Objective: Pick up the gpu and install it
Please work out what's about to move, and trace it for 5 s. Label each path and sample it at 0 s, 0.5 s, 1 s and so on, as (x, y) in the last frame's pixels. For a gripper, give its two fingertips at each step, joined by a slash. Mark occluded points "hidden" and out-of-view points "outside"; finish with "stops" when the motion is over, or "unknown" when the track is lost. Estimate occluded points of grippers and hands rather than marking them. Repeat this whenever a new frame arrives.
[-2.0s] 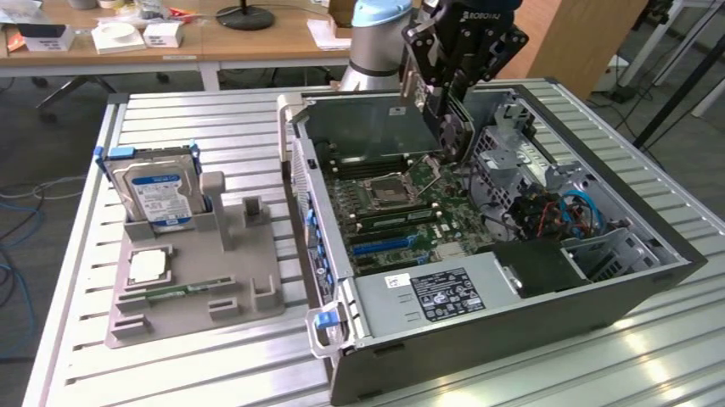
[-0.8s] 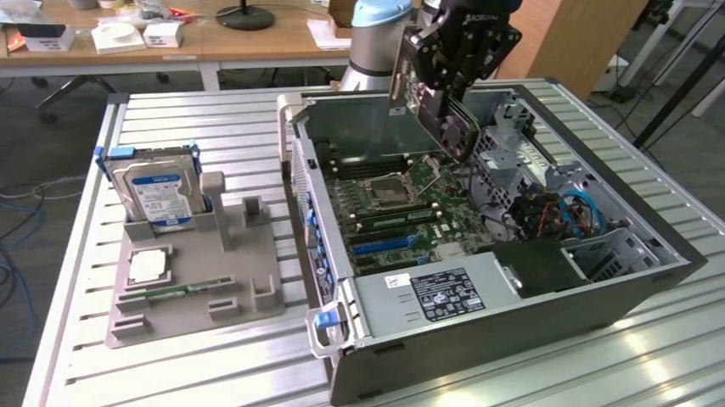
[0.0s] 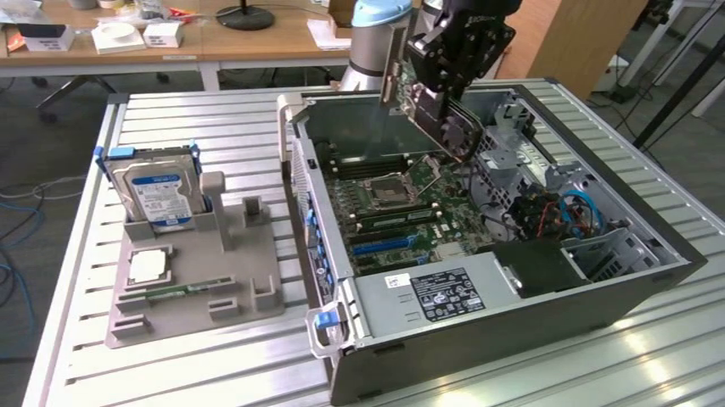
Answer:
graphics card: (432, 112) (430, 112) (429, 112) (428, 112) (426, 112) (424, 112) (423, 112) (421, 112) stops

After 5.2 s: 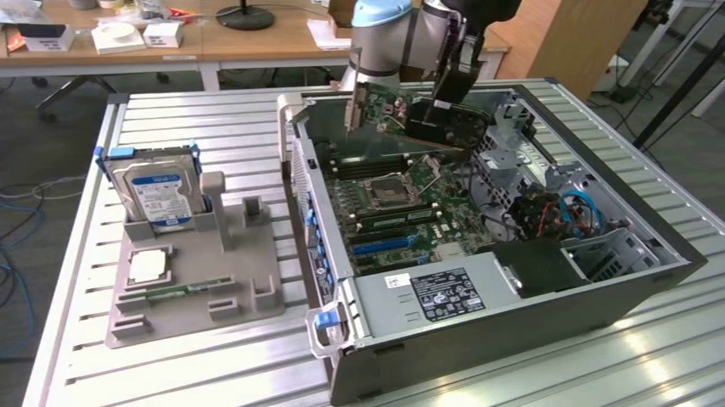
graphics card: (417, 115) (416, 117) (415, 119) (413, 121) (413, 122) (413, 124) (413, 124) (413, 130) (411, 136) stops
gripper: (434, 114)/(433, 122) (433, 114)/(433, 123) (432, 115)/(434, 124) (431, 116)/(434, 125) (430, 117)/(434, 126) (429, 118)/(434, 127) (429, 119)/(434, 127) (428, 123)/(433, 132) (426, 129)/(431, 138) stops

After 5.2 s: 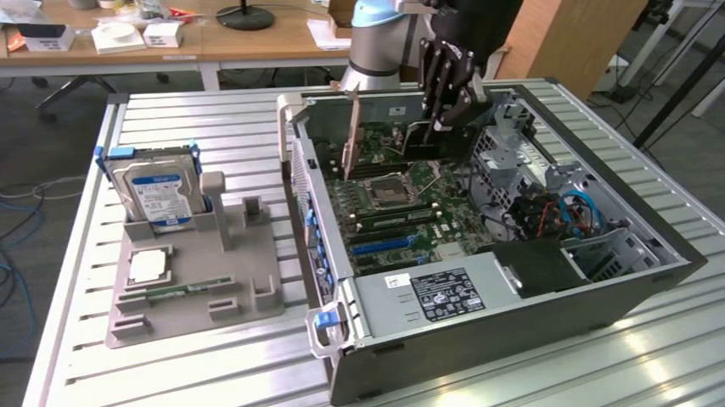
graphics card: (410, 140) (409, 145) (408, 150) (407, 155) (407, 158) (407, 159) (407, 161) (406, 164) (406, 170) stops
gripper: (425, 134)/(430, 142) (424, 138)/(429, 147) (423, 143)/(427, 152) (421, 148)/(426, 156) (420, 151)/(425, 160) (420, 152)/(425, 161) (421, 154)/(426, 163) (421, 157)/(425, 166) (419, 162)/(424, 171) stops

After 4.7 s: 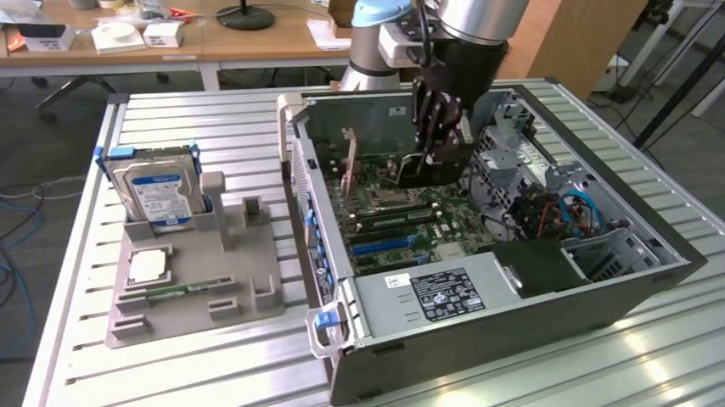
graphics card: (406, 171) (404, 176) (403, 181) (403, 183) (402, 185) (402, 187) (402, 188) (402, 190) (402, 192) stops
gripper: (419, 163)/(424, 172) (418, 167)/(423, 176) (417, 171)/(421, 180) (417, 173)/(422, 182) (417, 174)/(422, 183) (416, 178)/(420, 187) (415, 179)/(420, 188) (416, 181)/(420, 190) (416, 182)/(421, 191) (416, 185)/(420, 194) (415, 188)/(419, 197)

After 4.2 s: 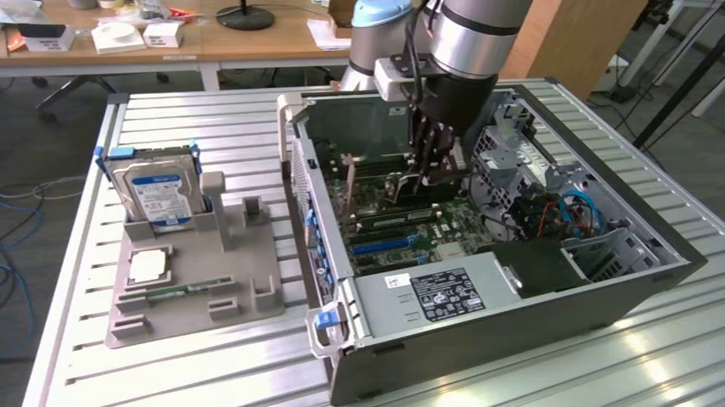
graphics card: (402, 192) (402, 195) (401, 197) (400, 200) (400, 202) (399, 203) (399, 204) (399, 206) (398, 208) stops
gripper: (416, 182)/(421, 191) (415, 186)/(419, 195) (414, 189)/(418, 198) (413, 192)/(417, 201) (412, 194)/(416, 203) (412, 195)/(416, 204) (413, 197)/(417, 206) (413, 198)/(417, 207) (412, 200)/(417, 209) stops

